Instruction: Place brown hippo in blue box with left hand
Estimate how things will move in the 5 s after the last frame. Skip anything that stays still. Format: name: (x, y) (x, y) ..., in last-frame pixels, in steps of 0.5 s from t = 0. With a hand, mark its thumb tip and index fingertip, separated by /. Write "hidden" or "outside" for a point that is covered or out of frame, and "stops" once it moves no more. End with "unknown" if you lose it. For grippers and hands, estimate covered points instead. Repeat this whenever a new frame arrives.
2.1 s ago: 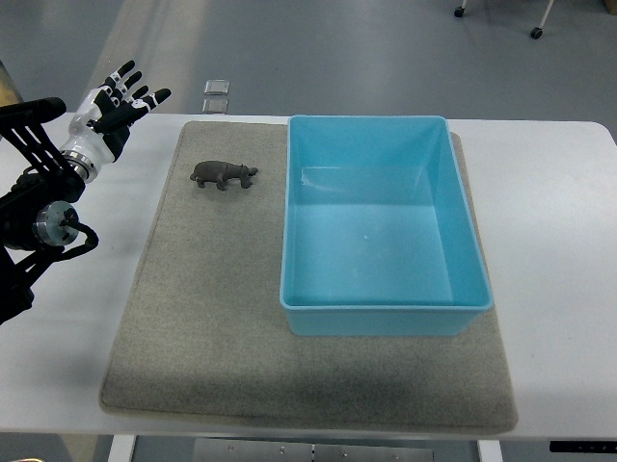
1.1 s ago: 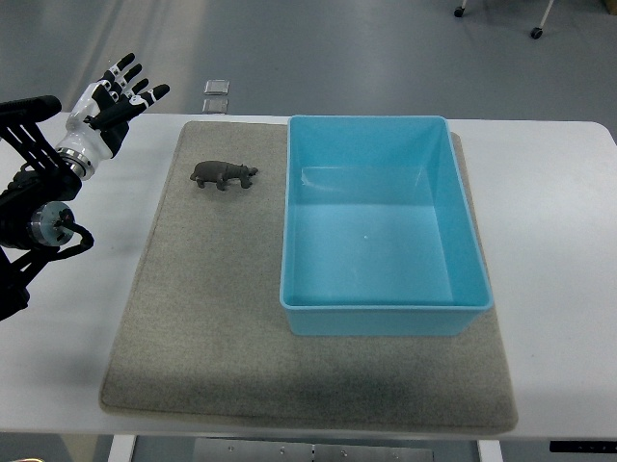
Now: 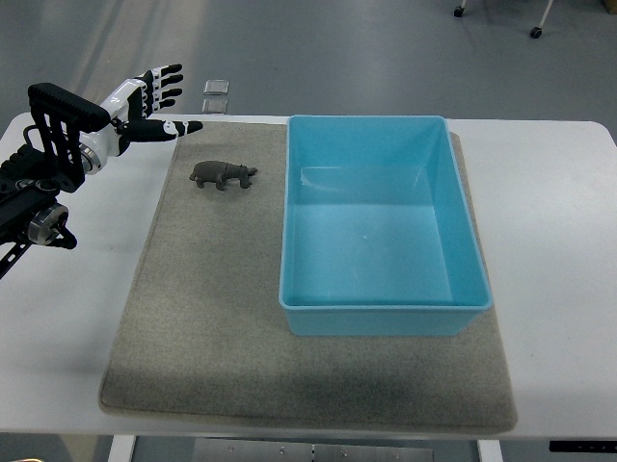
brown toy hippo: (223, 173) (223, 173) (223, 173) (223, 173) (223, 173) (223, 173) (226, 171) (224, 164) (224, 135) (236, 94) (324, 122)
black and white robot hand: (202, 125)/(180, 66) (205, 150)/(203, 89) (209, 175)/(226, 111) (209, 182)/(231, 121) (214, 181)/(236, 128) (218, 186)/(238, 143) (221, 183)/(236, 156) (221, 174)/(233, 155) (221, 146)/(233, 126) (232, 106)/(244, 83) (313, 134)/(333, 109)

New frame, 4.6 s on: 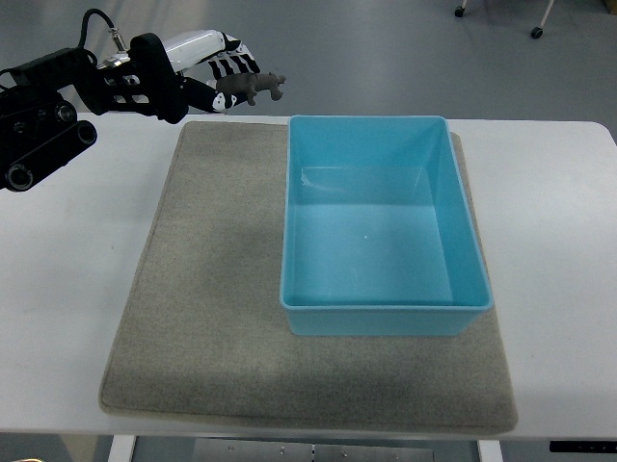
brown toy hippo: (249, 87) (346, 132) (385, 216) (388, 232) (382, 236) (379, 241) stops
black and white robot hand: (244, 99)/(257, 73) (333, 144)/(355, 119) (377, 224)/(400, 206) (379, 239)/(402, 224) (378, 230)/(406, 200) (383, 206)/(424, 138) (364, 136)/(382, 52) (267, 31)/(227, 0) (202, 26)/(159, 4) (192, 57)/(150, 27) (184, 67)/(143, 39)

